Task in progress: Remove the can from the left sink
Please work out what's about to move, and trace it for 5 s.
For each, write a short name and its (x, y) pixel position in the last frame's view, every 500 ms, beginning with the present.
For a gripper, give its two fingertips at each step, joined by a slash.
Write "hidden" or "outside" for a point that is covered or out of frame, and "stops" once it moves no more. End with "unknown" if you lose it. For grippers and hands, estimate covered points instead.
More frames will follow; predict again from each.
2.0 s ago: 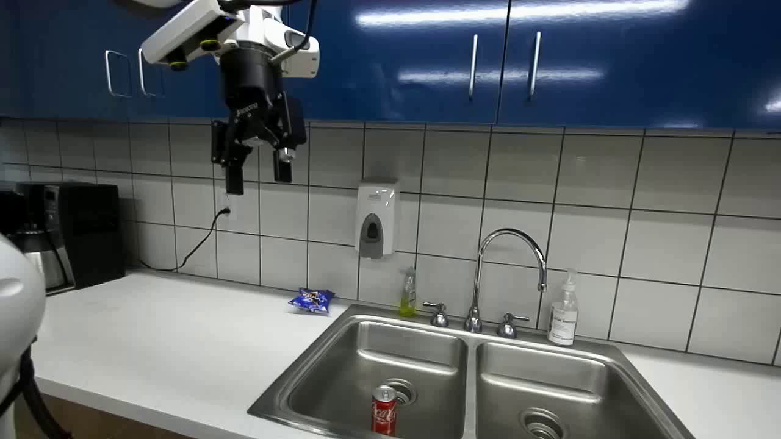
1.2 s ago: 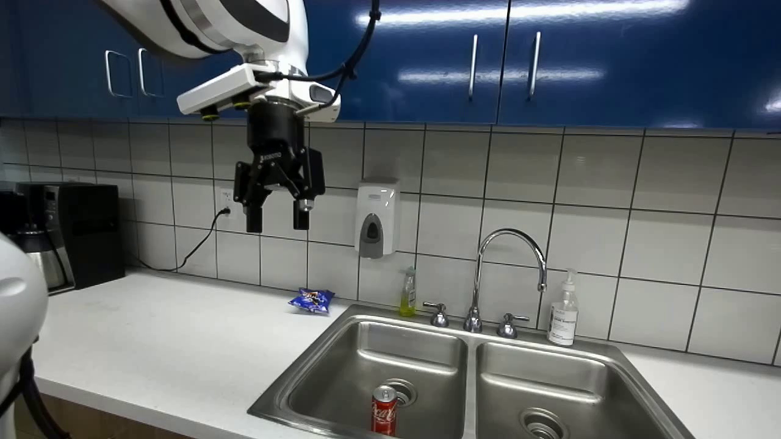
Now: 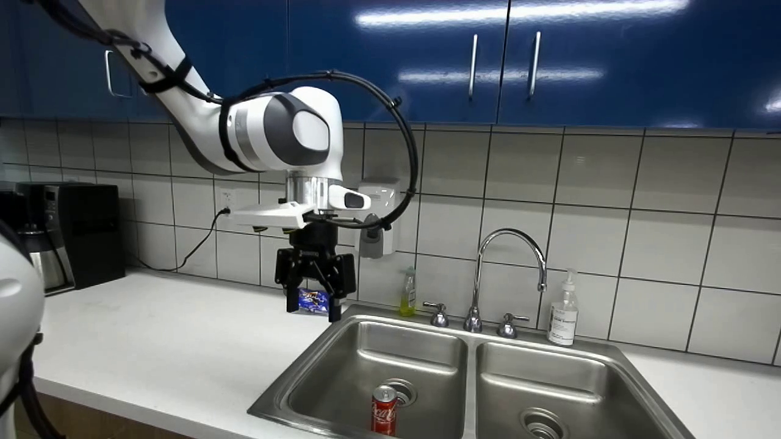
gripper: (335, 320)/(294, 312) (347, 347)/(307, 337) (363, 363)/(325, 354) (377, 377)/(341, 368) (385, 390)/(351, 379) (389, 392)/(357, 380) (393, 398)/(362, 386) (400, 406)/(368, 394) (401, 410)/(370, 398) (402, 411)/(371, 399) (397, 412)/(376, 404)

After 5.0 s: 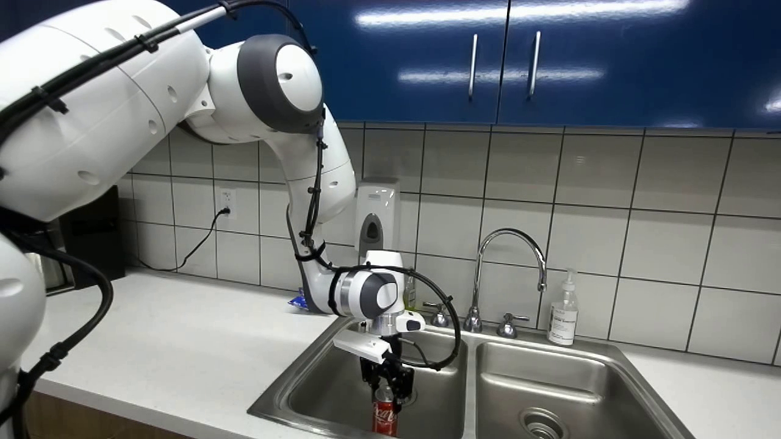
red Coca-Cola can: (386, 413) (386, 413) (387, 410) (389, 393) (390, 380) (379, 365) (361, 346) (324, 339) (287, 333) (251, 328) (224, 332)
gripper: (397, 412)/(376, 404) (397, 412)/(376, 404) (397, 409)/(377, 401) (401, 389)/(381, 382) (403, 374)/(383, 368) (393, 359)/(373, 355) (375, 340)/(353, 336) (340, 325)/(317, 322) (302, 319)/(278, 317) (266, 319)/(241, 317) (236, 322)/(211, 319)

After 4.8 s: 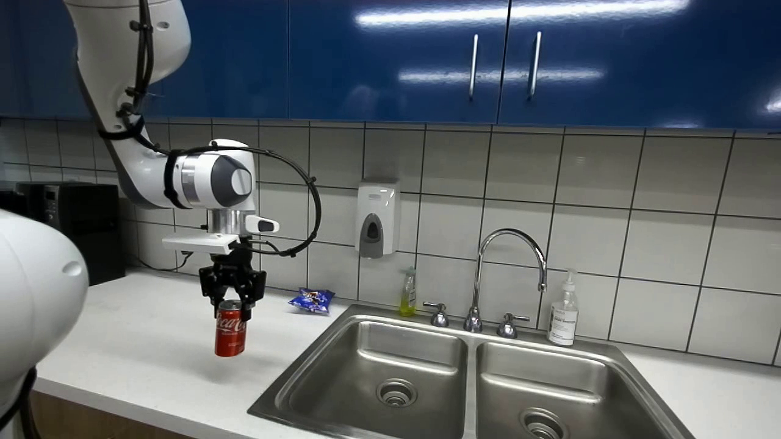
red Coca-Cola can: (231, 329) (215, 335) (212, 342) (212, 349) stops
gripper: (246, 320)/(221, 317) (230, 326)/(205, 323) (229, 335)/(204, 332) (227, 341)/(202, 338) (229, 344)/(205, 341) (231, 343)/(203, 340) (236, 339)/(201, 334) (238, 325)/(202, 320) (242, 313)/(208, 309) (250, 307)/(216, 302) (245, 302)/(210, 298)

